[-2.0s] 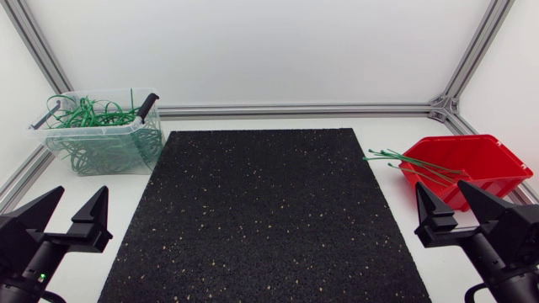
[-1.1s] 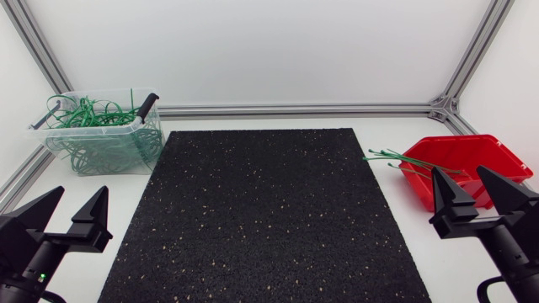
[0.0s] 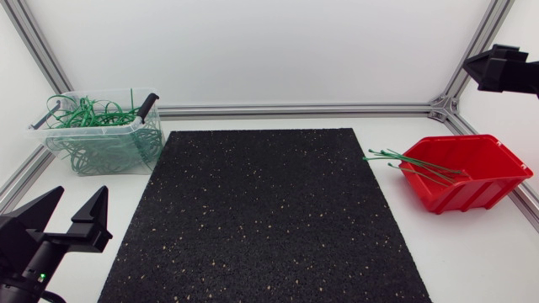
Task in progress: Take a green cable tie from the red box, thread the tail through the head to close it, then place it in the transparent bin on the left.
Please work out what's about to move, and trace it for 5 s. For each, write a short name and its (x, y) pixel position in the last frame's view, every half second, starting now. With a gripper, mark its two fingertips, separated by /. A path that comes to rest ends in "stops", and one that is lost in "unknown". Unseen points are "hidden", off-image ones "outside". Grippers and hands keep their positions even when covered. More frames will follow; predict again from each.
robot's right gripper: (459, 63)/(511, 68) (432, 86)/(470, 72) (420, 130)/(441, 103) (412, 162)/(420, 133) (406, 182)/(408, 155) (406, 182)/(407, 158) (405, 180)/(405, 165) (403, 178)/(403, 168) (401, 178)/(401, 172) (402, 172)/(402, 169) (402, 169)/(402, 166)

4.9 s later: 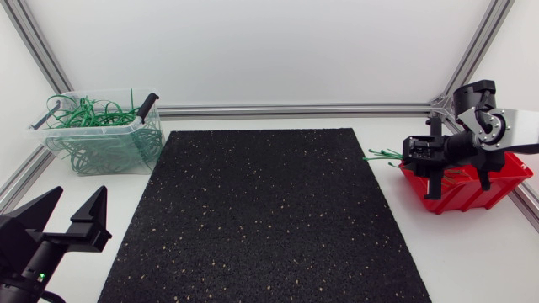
green cable tie: (419, 174) (419, 176) (419, 175) (419, 174) (419, 174) (419, 173) (430, 169) (435, 154) (424, 158) (388, 190) (358, 211)
robot's right gripper: (403, 169)/(403, 166) (400, 171)/(400, 166) (402, 176)/(403, 166) (402, 176)/(404, 164) (399, 179)/(400, 168) (400, 169)/(400, 166) (402, 157)/(402, 156) (412, 128)/(412, 128) (392, 117)/(392, 117) (341, 145)/(341, 145) (316, 160)/(316, 160)

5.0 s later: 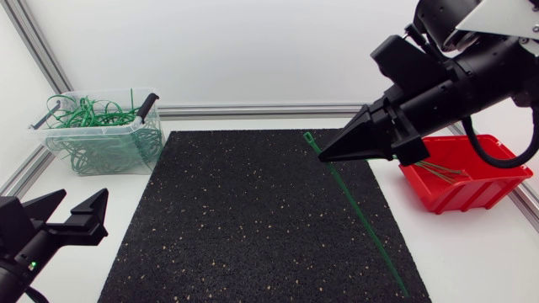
green cable tie: (358, 211) (339, 221) (321, 221) (307, 222) (293, 224) (289, 225) stops
robot's left gripper: (67, 191)/(112, 190) (85, 165)/(124, 171) (148, 158)/(170, 179) (199, 148)/(214, 176) (239, 150)/(249, 173) (254, 147)/(262, 164) (269, 152)/(274, 163) (275, 158)/(278, 164) (276, 156)/(278, 160) (277, 157)/(278, 158) (270, 156)/(270, 156)
robot's right gripper: (316, 160)/(316, 160) (299, 169)/(299, 169) (289, 171)/(289, 171) (275, 171)/(275, 171) (265, 164)/(265, 164) (265, 164)/(265, 164) (266, 165)/(266, 165) (267, 164)/(267, 164) (266, 167)/(266, 167) (267, 165)/(267, 165) (267, 173)/(270, 167)

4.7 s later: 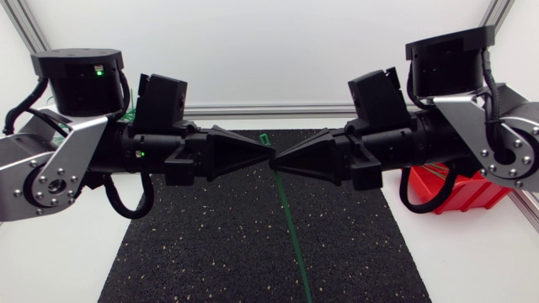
green cable tie: (290, 224) (285, 226) (281, 229) (278, 231) (280, 233) (282, 223) (283, 216) (284, 210) stops
robot's left gripper: (275, 156)/(275, 156) (269, 156)/(269, 156) (270, 164)/(270, 164) (272, 168)/(272, 169) (270, 165)/(274, 172) (272, 144)/(280, 158) (283, 139)/(291, 151) (286, 131)/(292, 139) (288, 132)/(292, 137) stops
robot's right gripper: (266, 165)/(267, 164) (268, 179)/(271, 170) (263, 190)/(267, 181) (263, 190)/(263, 189) (265, 192)/(265, 192) (270, 178)/(270, 178) (277, 158)/(277, 158) stops

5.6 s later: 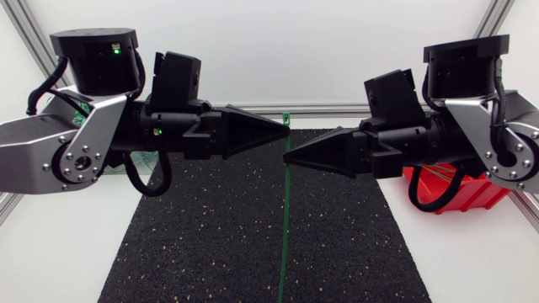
green cable tie: (286, 211) (283, 212) (279, 212) (273, 211) (254, 199) (244, 190) (243, 183) (243, 183) (243, 185) (242, 187) (234, 202)
robot's left gripper: (290, 134)/(291, 135) (289, 136)/(290, 136) (276, 137)/(276, 137) (259, 135)/(259, 135) (240, 115)/(240, 115) (235, 112)/(235, 112) (236, 110)/(236, 110) (235, 110)/(235, 110) (236, 112)/(236, 112) (238, 113)/(238, 113) (228, 124)/(228, 124)
robot's right gripper: (280, 158)/(280, 158) (280, 160)/(280, 160) (281, 163)/(282, 161) (282, 201)/(296, 178) (300, 194)/(316, 159) (322, 202)/(332, 161) (331, 207)/(336, 162) (329, 208)/(335, 160) (303, 175)/(305, 127) (268, 200)/(248, 176) (250, 234)/(225, 225)

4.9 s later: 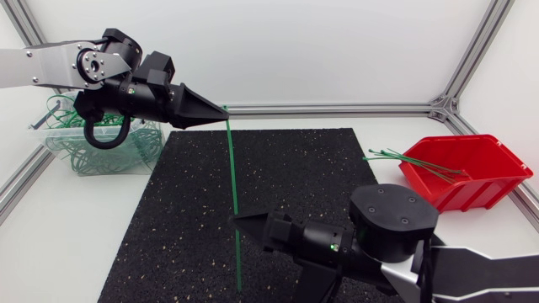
green cable tie: (235, 197) (232, 207) (232, 207) (229, 211) (229, 211) (230, 211) (230, 212) (230, 210) (230, 202) (232, 195) (239, 194)
robot's left gripper: (229, 120)/(229, 120) (227, 124)/(227, 124) (228, 129)/(228, 129) (226, 132)/(226, 132) (227, 131)/(227, 131) (227, 131)/(227, 131) (227, 133)/(227, 133) (228, 133)/(228, 133) (225, 137)/(225, 137) (224, 141)/(224, 141) (226, 147)/(226, 147)
robot's right gripper: (251, 229)/(226, 219) (246, 248)/(220, 243) (242, 277)/(219, 279) (234, 263)/(218, 263) (232, 267)/(226, 267) (232, 269)/(227, 269) (231, 269)/(227, 269) (227, 267)/(226, 267) (226, 257)/(226, 257) (225, 233)/(225, 233) (227, 233)/(227, 233)

